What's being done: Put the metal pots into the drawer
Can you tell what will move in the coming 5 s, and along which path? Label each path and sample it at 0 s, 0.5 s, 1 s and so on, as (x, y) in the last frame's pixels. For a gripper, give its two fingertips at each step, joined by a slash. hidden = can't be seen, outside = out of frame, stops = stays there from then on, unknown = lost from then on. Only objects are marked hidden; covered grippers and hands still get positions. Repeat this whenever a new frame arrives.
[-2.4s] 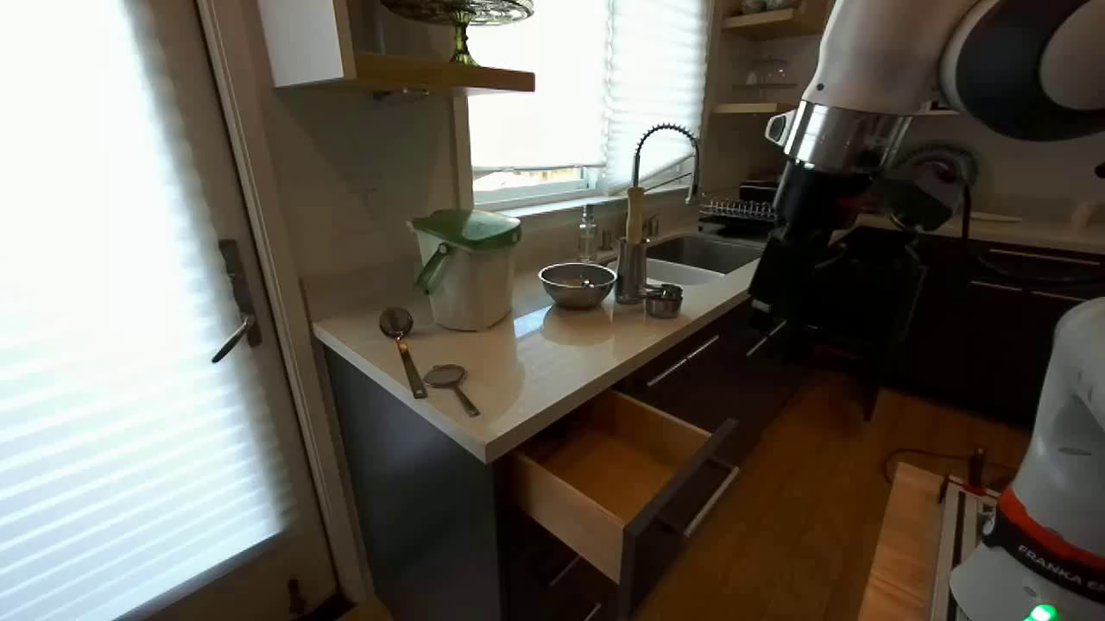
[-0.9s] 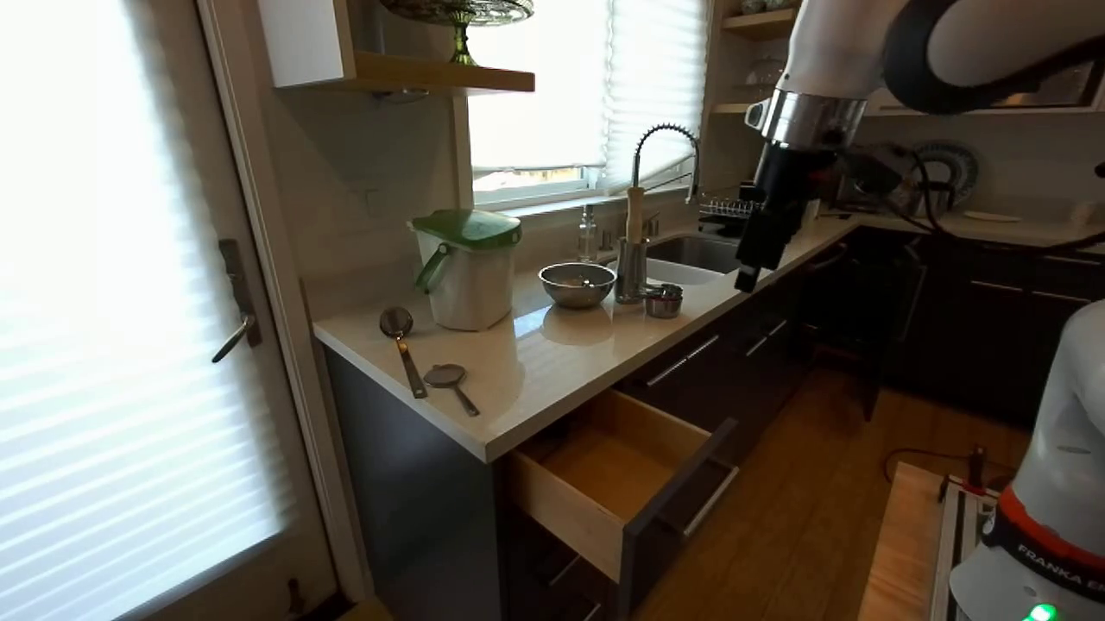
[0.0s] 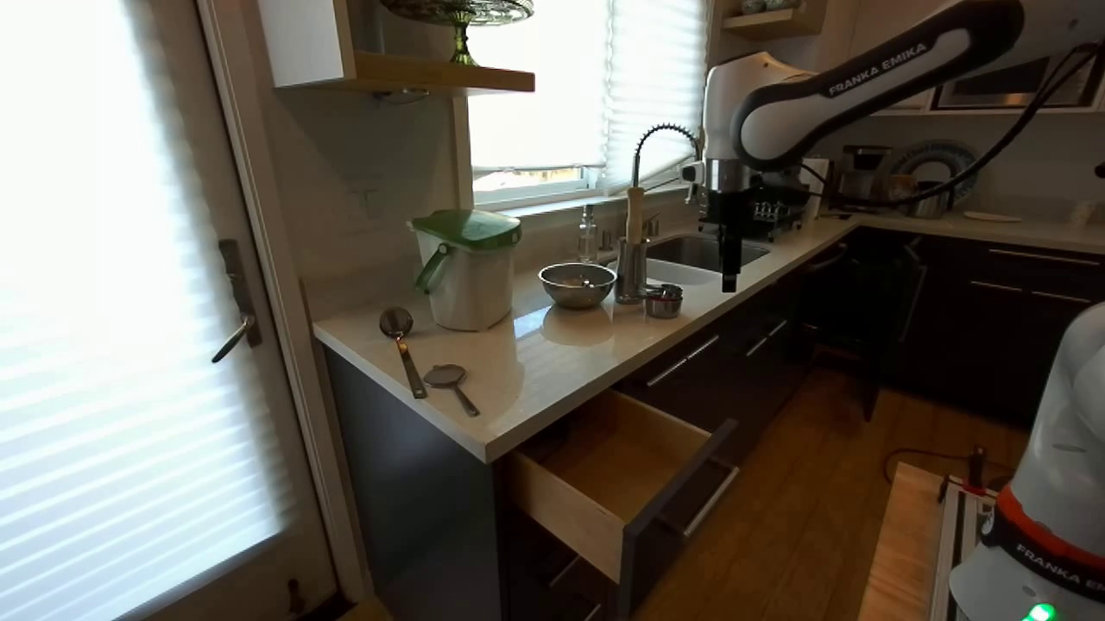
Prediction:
gripper: (725, 268)/(729, 291) (722, 272)/(725, 294) (719, 271)/(720, 293) (690, 287)/(693, 304) (678, 292)/(683, 308) (671, 299)/(673, 314) (667, 303)/(668, 319) (664, 301)/(663, 317) (663, 302)/(663, 318) (662, 300)/(659, 316) (660, 298)/(654, 315)

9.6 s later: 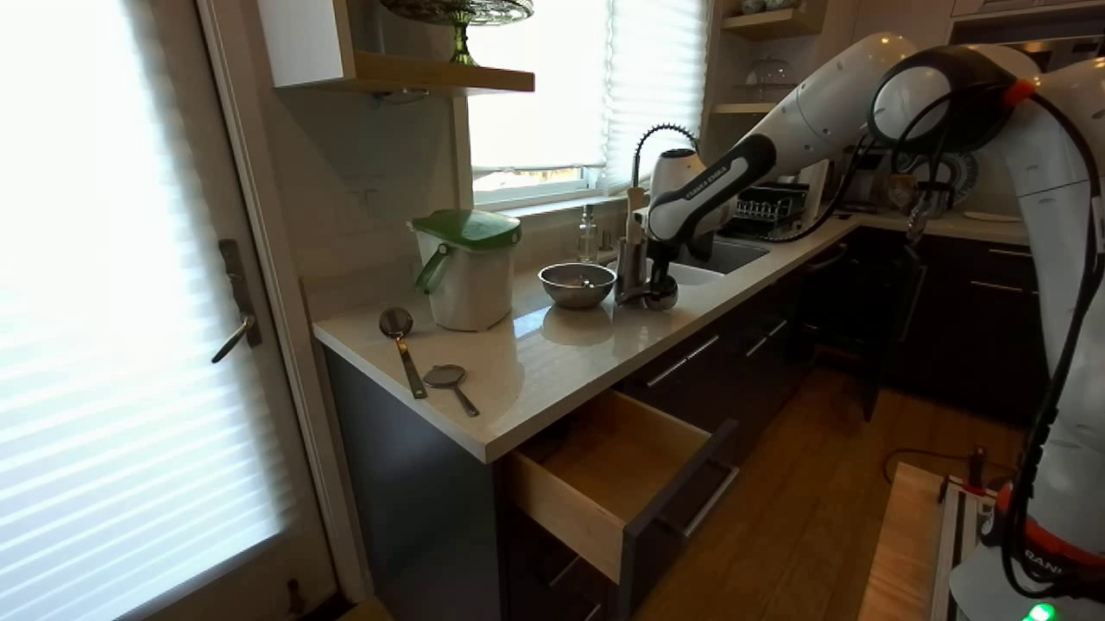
stacked metal measuring cups: (654, 293) (658, 299) (661, 306) (661, 310) (656, 312) (640, 312) stops

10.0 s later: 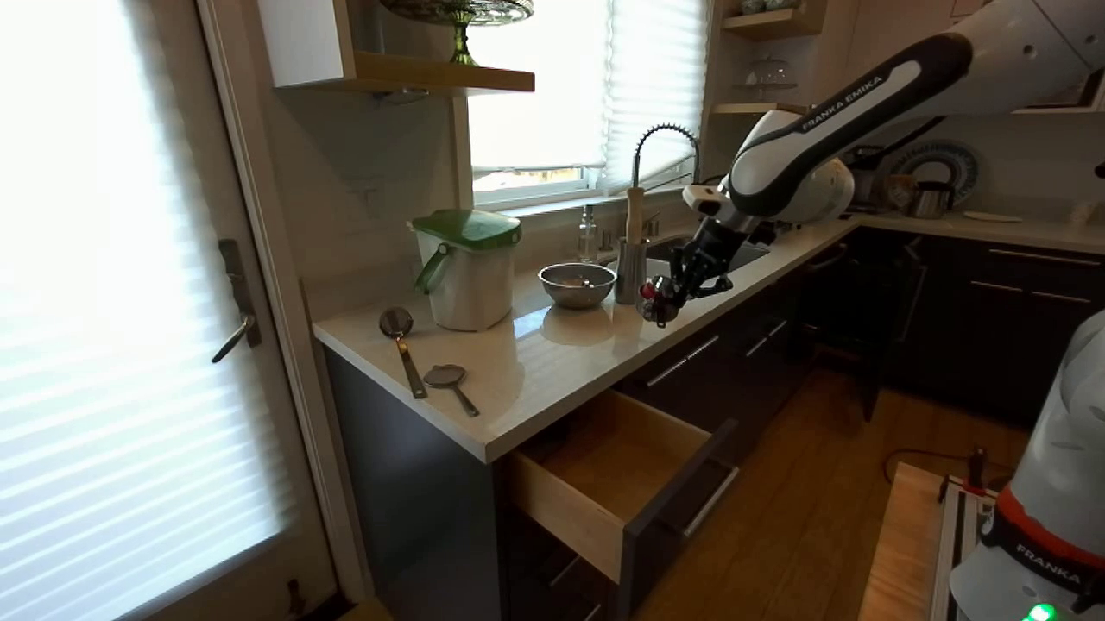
stacked metal measuring cups: (658, 302) (648, 321) (649, 323) (646, 331) (636, 360) (624, 398) (614, 433) (610, 447) (596, 451) (574, 447) (562, 448)
gripper: (676, 306)/(677, 307) (669, 324)/(671, 325) (671, 324)/(673, 325) (670, 326)/(671, 327) (662, 366)/(664, 367) (646, 408)/(648, 409) (639, 437)/(641, 438) (636, 452)/(637, 453) (625, 456)/(626, 457) (599, 450)/(600, 452) (588, 451)/(590, 453)

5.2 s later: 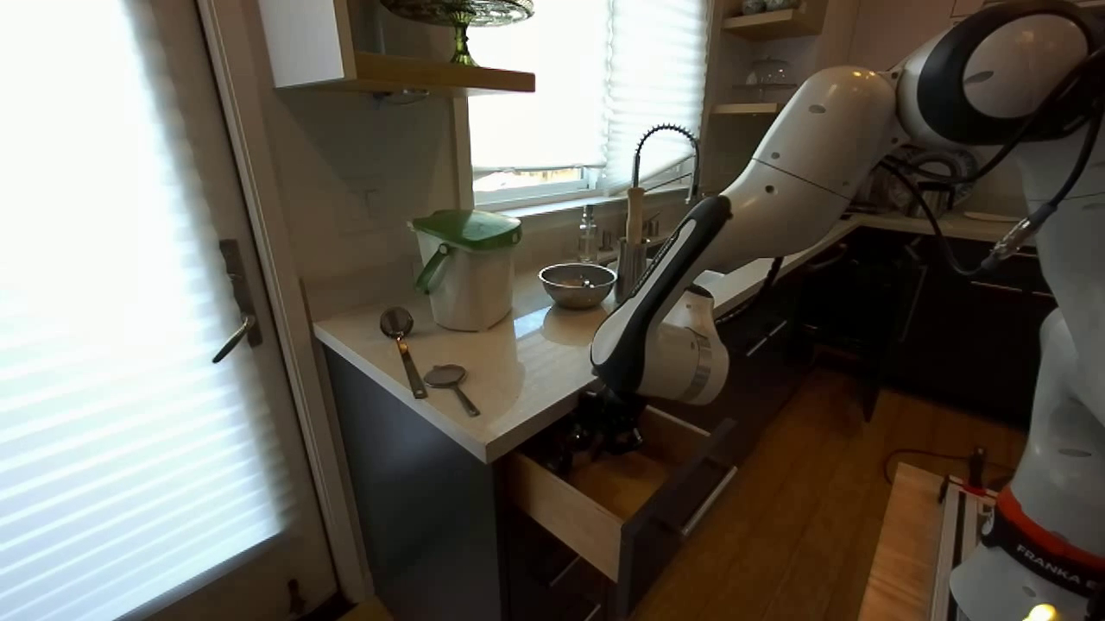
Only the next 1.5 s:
gripper: (584, 449)/(594, 458) (589, 435)/(619, 461) (593, 409)/(631, 441) (614, 386)/(655, 418)

